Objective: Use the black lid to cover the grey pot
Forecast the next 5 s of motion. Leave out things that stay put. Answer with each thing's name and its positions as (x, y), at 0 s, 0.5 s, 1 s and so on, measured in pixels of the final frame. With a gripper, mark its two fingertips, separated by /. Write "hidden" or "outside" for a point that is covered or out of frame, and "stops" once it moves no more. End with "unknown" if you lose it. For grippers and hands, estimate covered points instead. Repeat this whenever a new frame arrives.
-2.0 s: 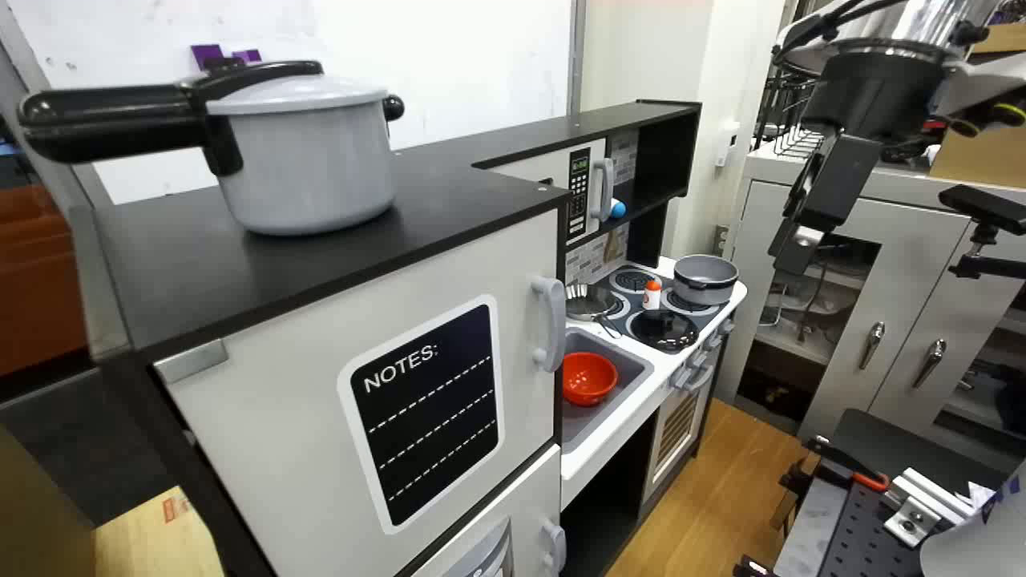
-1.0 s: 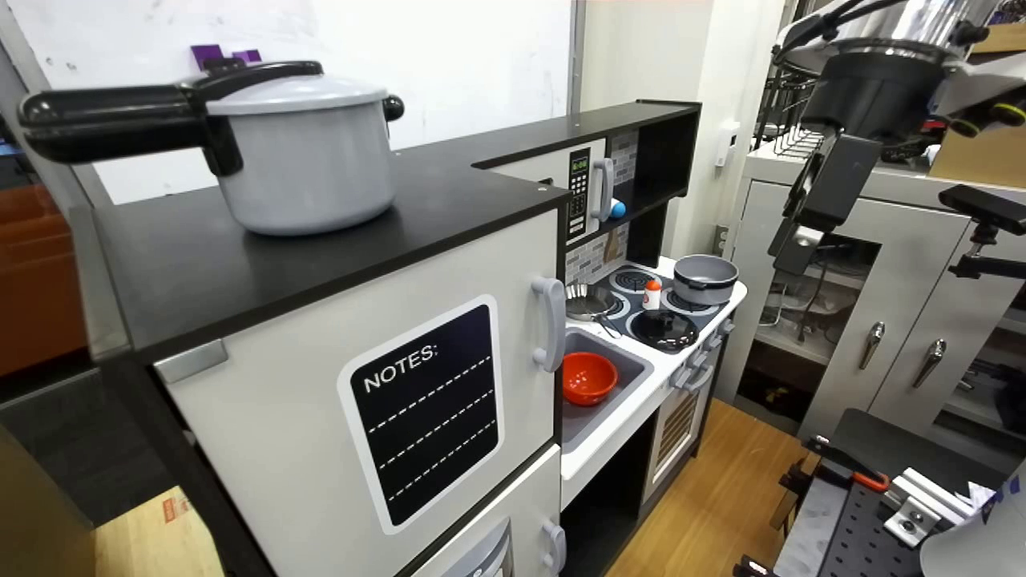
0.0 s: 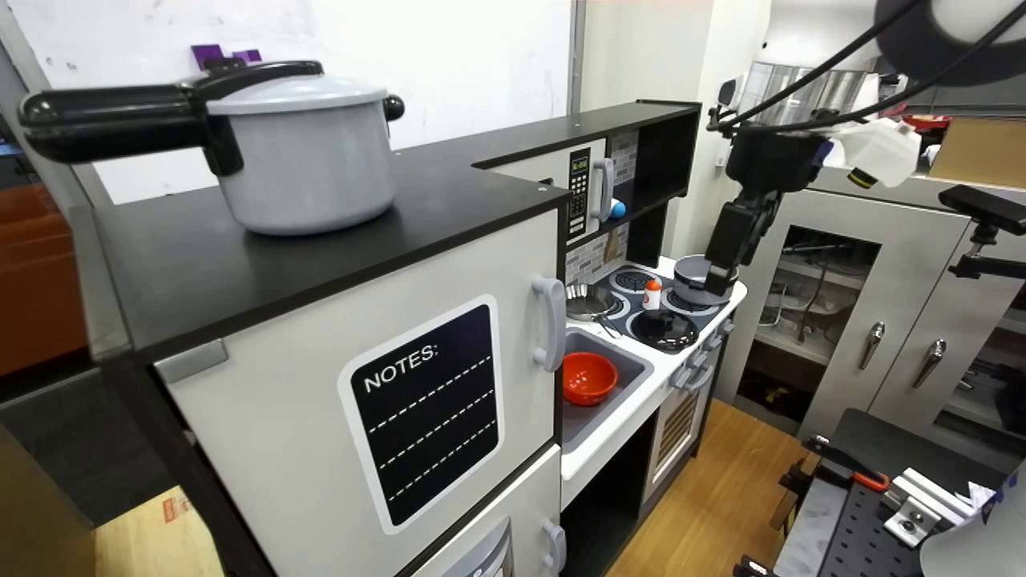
gripper: (737, 260)/(714, 288) (737, 264)/(710, 291) (716, 261)/(687, 287) (720, 260)/(685, 284) (715, 264)/(677, 284) (710, 265)/(673, 283) (718, 287)/(680, 305) (709, 288)/(671, 305) (709, 290)/(672, 307) (717, 301)/(680, 319) (717, 305)/(678, 320)

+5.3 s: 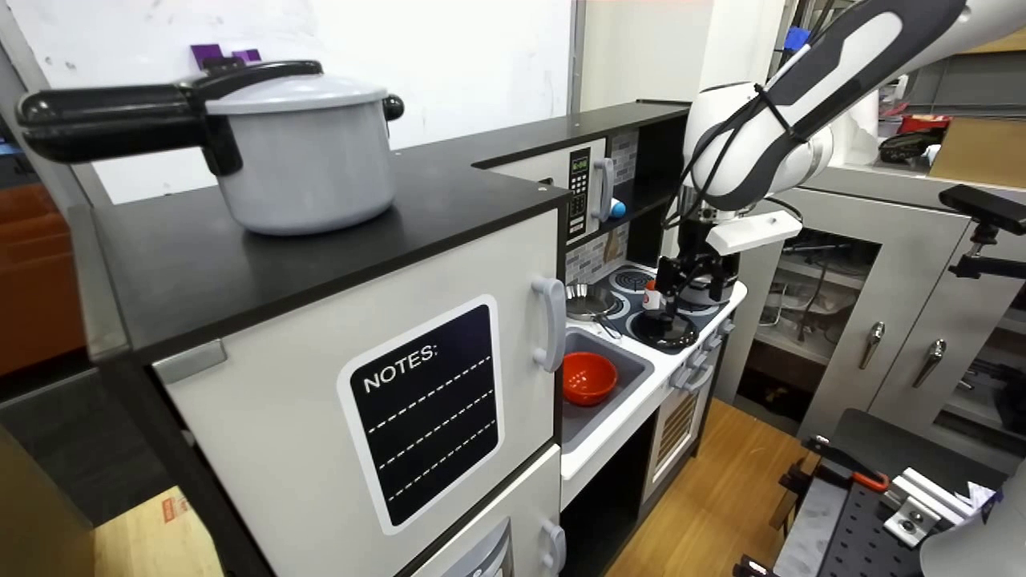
gripper: (713, 298)/(674, 311) (711, 300)/(672, 313) (705, 313)/(665, 323) (691, 310)/(652, 321) (696, 306)/(659, 320) (695, 305)/(658, 319) (691, 314)/(654, 327) (683, 311)/(646, 323) (679, 314)/(648, 324) (668, 313)/(655, 318) (668, 313)/(655, 318)

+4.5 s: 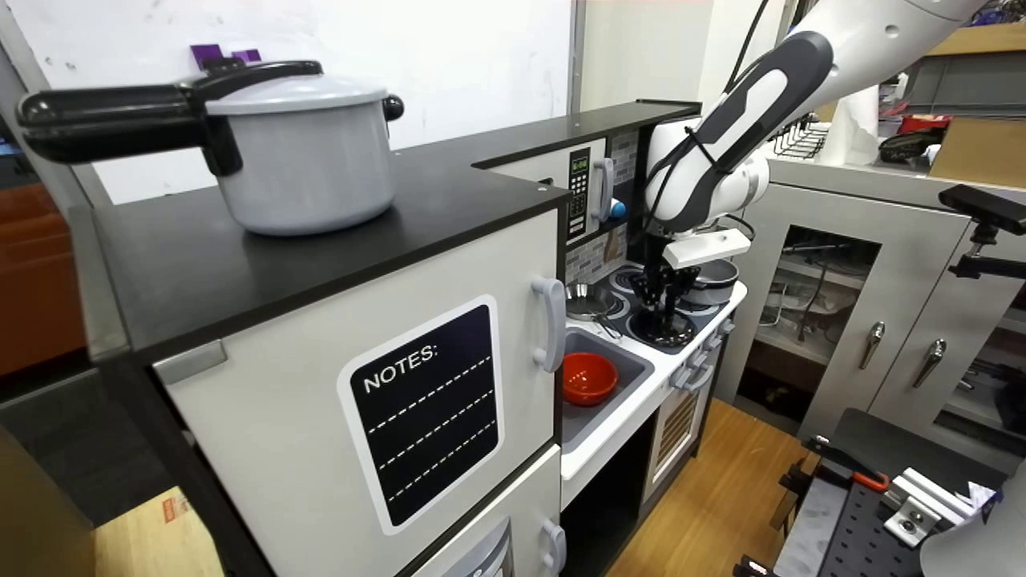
black lid: (661, 327) (661, 327) (662, 327) (676, 311) (689, 296) (698, 289) (707, 278) (714, 265) (720, 261) (726, 254) (718, 252)
gripper: (668, 314)/(655, 318) (668, 313)/(655, 318) (669, 315)/(656, 319) (675, 306)/(662, 310) (698, 284)/(684, 287) (708, 272)/(693, 275) (719, 265)/(703, 267) (724, 252)/(708, 253) (726, 254)/(710, 256) (744, 237)/(727, 238) (725, 243)/(709, 244)

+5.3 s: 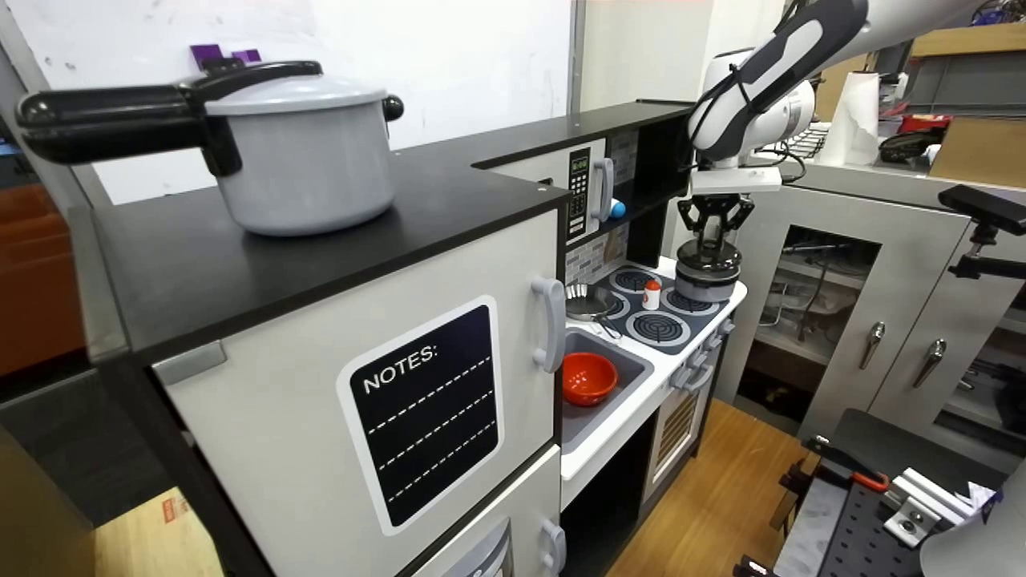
gripper: (719, 245)/(703, 245) (724, 249)/(708, 249) (726, 252)/(710, 253) (726, 256)/(710, 257) (723, 249)/(707, 250) (717, 254)/(701, 255) (716, 253)/(698, 254) (721, 252)/(693, 254) (721, 244)/(681, 247) stops

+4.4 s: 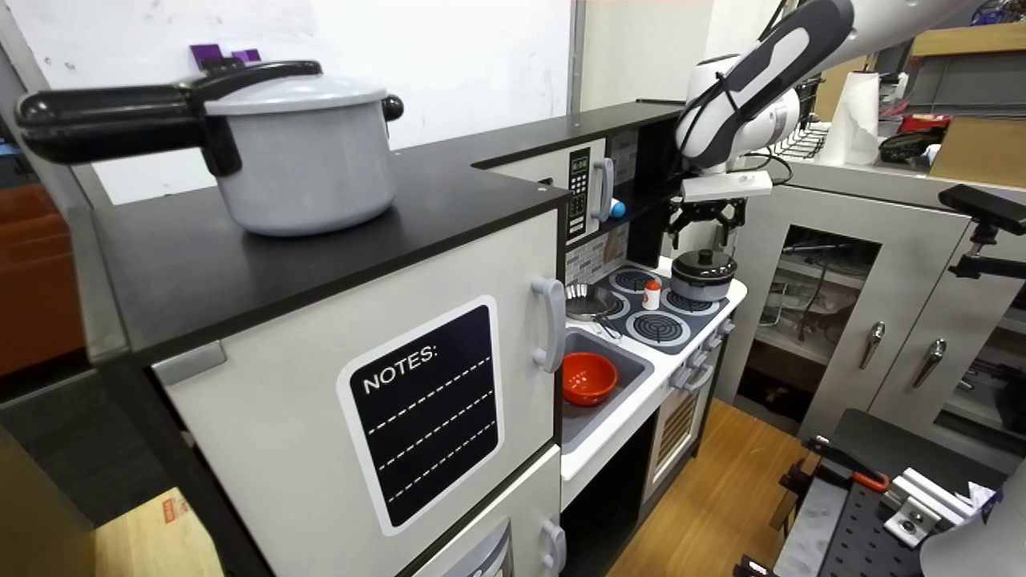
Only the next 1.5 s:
gripper: (722, 243)/(679, 247) (728, 242)/(681, 245) (740, 268)/(691, 273) (765, 292)/(712, 298)

